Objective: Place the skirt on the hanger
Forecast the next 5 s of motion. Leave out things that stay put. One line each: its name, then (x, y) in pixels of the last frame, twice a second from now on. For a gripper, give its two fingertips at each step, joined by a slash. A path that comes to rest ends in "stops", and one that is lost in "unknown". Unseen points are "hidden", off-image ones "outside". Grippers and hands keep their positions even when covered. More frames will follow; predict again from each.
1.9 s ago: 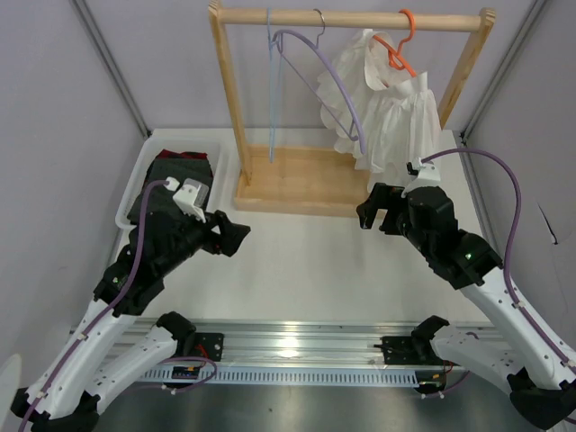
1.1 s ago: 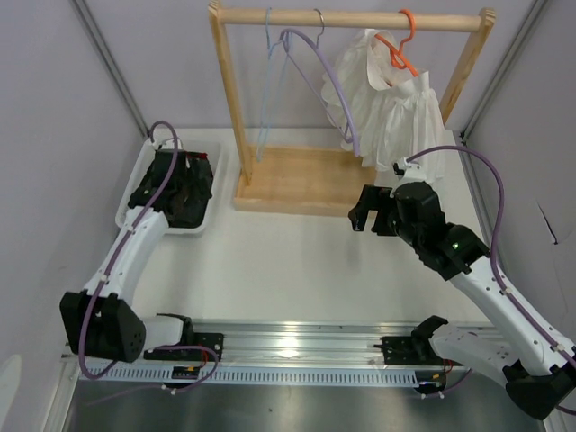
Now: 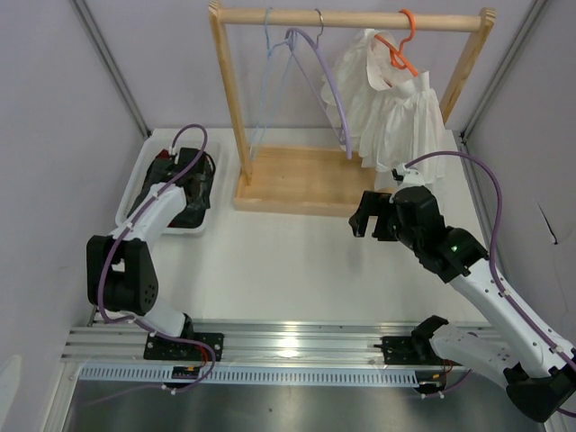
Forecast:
dark grey dotted skirt: (175, 192) (175, 192) (176, 191) (180, 186) (189, 177) (198, 184) (226, 182) (250, 189) (262, 200) (280, 218) (302, 235)
robot's left gripper: (175, 211)/(197, 208) (174, 215)/(194, 214) (185, 197)/(185, 197) (165, 148)/(165, 148) (156, 110)/(156, 110) (189, 105)/(189, 105) (216, 113)/(216, 113) (235, 119)/(235, 119) (240, 122)/(240, 122) (238, 135)/(238, 135) (240, 189)/(240, 189)
robot's right gripper: (352, 220)/(383, 221) (350, 219)/(381, 220) (350, 219)/(381, 220) (350, 219)/(381, 220) (350, 219)/(380, 220) (352, 217)/(383, 219) (339, 217)/(363, 214) (283, 252)/(308, 240) (292, 236)/(310, 233) (330, 226)/(330, 226) (384, 196)/(384, 196)

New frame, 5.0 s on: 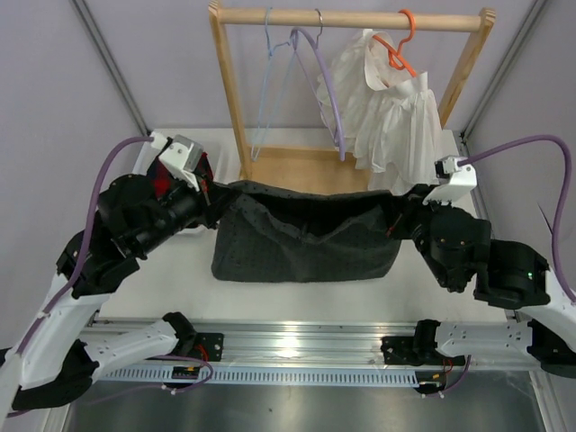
dark grey dotted skirt: (304, 236) (304, 242) (328, 266) (341, 280) (342, 281) (342, 281) (342, 280) (341, 278) (326, 264) (310, 260) (296, 257)
robot's left gripper: (240, 189)/(240, 189) (230, 220)/(230, 220) (257, 250)/(257, 250) (273, 267)/(276, 268) (273, 267)/(281, 268) (265, 274)/(276, 277) (264, 274)/(270, 275) (264, 263)/(264, 263) (251, 226)/(251, 226) (216, 208)/(216, 208) (203, 218)/(203, 218)
robot's right gripper: (384, 196)/(384, 196) (391, 199)/(391, 199) (378, 214)/(378, 214) (366, 231)/(366, 231) (361, 233)/(361, 233) (364, 230)/(364, 230) (366, 229)/(366, 229) (374, 229)/(374, 229) (391, 217)/(391, 217) (390, 197)/(390, 197) (393, 199)/(393, 199)

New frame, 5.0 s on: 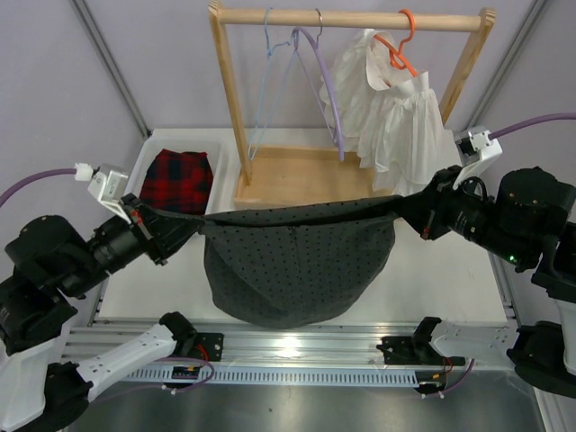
dark grey dotted skirt: (297, 259) (301, 270) (308, 252) (308, 262) (309, 269) stops
light blue wire hanger: (271, 85) (271, 85) (271, 85) (271, 85) (271, 85) (271, 85) (271, 85) (271, 85) (271, 85) (271, 83) (261, 77)
robot's left gripper: (204, 217)/(204, 217) (243, 209)/(243, 209) (248, 192)/(248, 192) (246, 252)/(246, 252) (242, 259)/(251, 256) (229, 202)/(240, 202) (228, 82)/(244, 84) (253, 78)/(269, 81) (266, 78)/(280, 82) (275, 80)/(275, 80) (266, 74)/(266, 74)
robot's right gripper: (392, 200)/(392, 200) (364, 207)/(364, 207) (360, 189)/(360, 189) (372, 246)/(372, 246) (362, 262)/(382, 269) (365, 235)/(384, 242) (367, 227)/(385, 232) (368, 222)/(387, 227) stops

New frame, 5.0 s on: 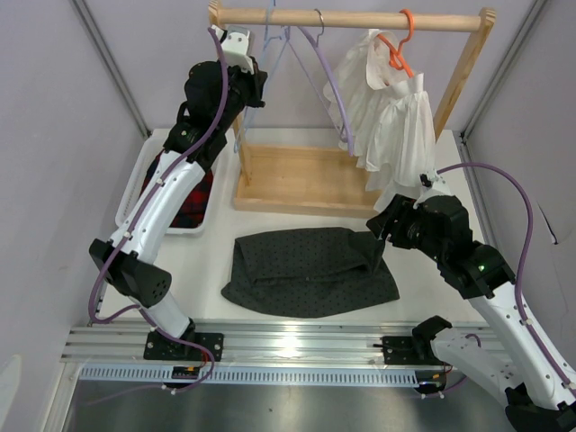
light blue wire hanger: (261, 77) (256, 77) (252, 78) (251, 80) (250, 83) (246, 80) (243, 84) (240, 88) (239, 88) (233, 110) (229, 165)
purple plastic hanger: (323, 83) (320, 82) (320, 80) (320, 81) (320, 80) (319, 80) (323, 85) (316, 91) (312, 93) (305, 91) (304, 89)
robot's left gripper: (266, 74)/(266, 74) (260, 74)/(260, 74) (255, 74)/(255, 74) (253, 77)/(253, 77) (252, 83)/(252, 83) (247, 72)/(247, 72) (245, 80)/(245, 80) (241, 86)/(241, 86) (242, 80)/(242, 80) (234, 103)/(234, 103) (231, 156)/(231, 156)

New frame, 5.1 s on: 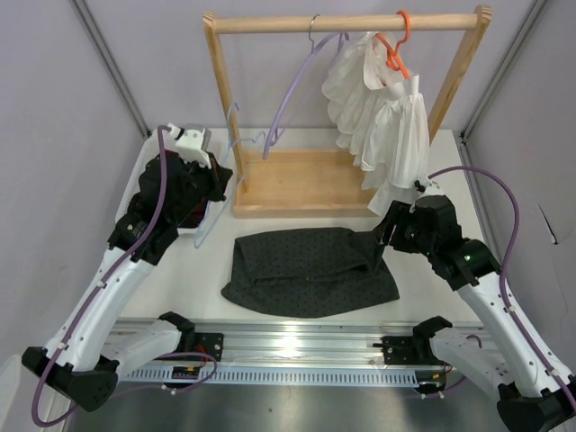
light blue wire hanger: (229, 180) (240, 249) (262, 270) (279, 280) (288, 285) (297, 285) (310, 281) (314, 277) stops
robot's left gripper: (232, 171)/(232, 171) (244, 238)/(244, 238) (261, 265)/(261, 265) (276, 279)/(276, 279) (285, 283)/(285, 283) (295, 284)/(295, 284) (307, 280)/(307, 280) (310, 274)/(310, 274) (308, 271)/(308, 271) (306, 269)/(306, 269) (303, 268)/(303, 268)
robot's right gripper: (375, 231)/(392, 235) (371, 241)/(386, 245) (370, 253)/(378, 255) (366, 272)/(375, 274) (364, 270)/(374, 272) (371, 266)/(380, 268) (372, 264)/(382, 266) (367, 268)/(376, 270) (361, 267)/(372, 270) (361, 269)/(373, 272) (364, 274)/(374, 276)

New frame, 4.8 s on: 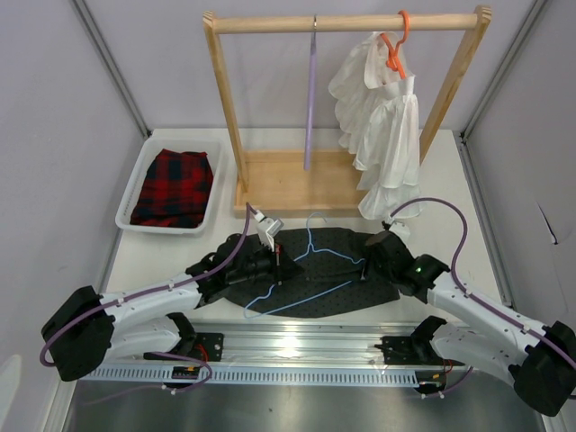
dark grey dotted skirt: (310, 273) (310, 273) (310, 273) (318, 273) (325, 273) stops
light blue wire hanger: (312, 274) (312, 273) (312, 273) (312, 267) (311, 261) (308, 256) (311, 258) (312, 259) stops
robot's left gripper: (303, 269)/(303, 269) (303, 268)/(303, 268) (302, 269)/(302, 269) (299, 265)/(299, 265) (297, 258)/(297, 258) (291, 249)/(291, 249) (295, 250)/(295, 250) (296, 250)/(296, 250) (299, 247)/(299, 247) stops
robot's right gripper: (362, 271)/(373, 274) (365, 275)/(374, 277) (370, 272)/(372, 272) (376, 253)/(376, 253) (384, 256)/(384, 256) (388, 253)/(388, 253) (388, 252)/(388, 252) (368, 254)/(378, 257) (321, 270)/(333, 271) (313, 275)/(332, 278) (319, 273)/(335, 279)

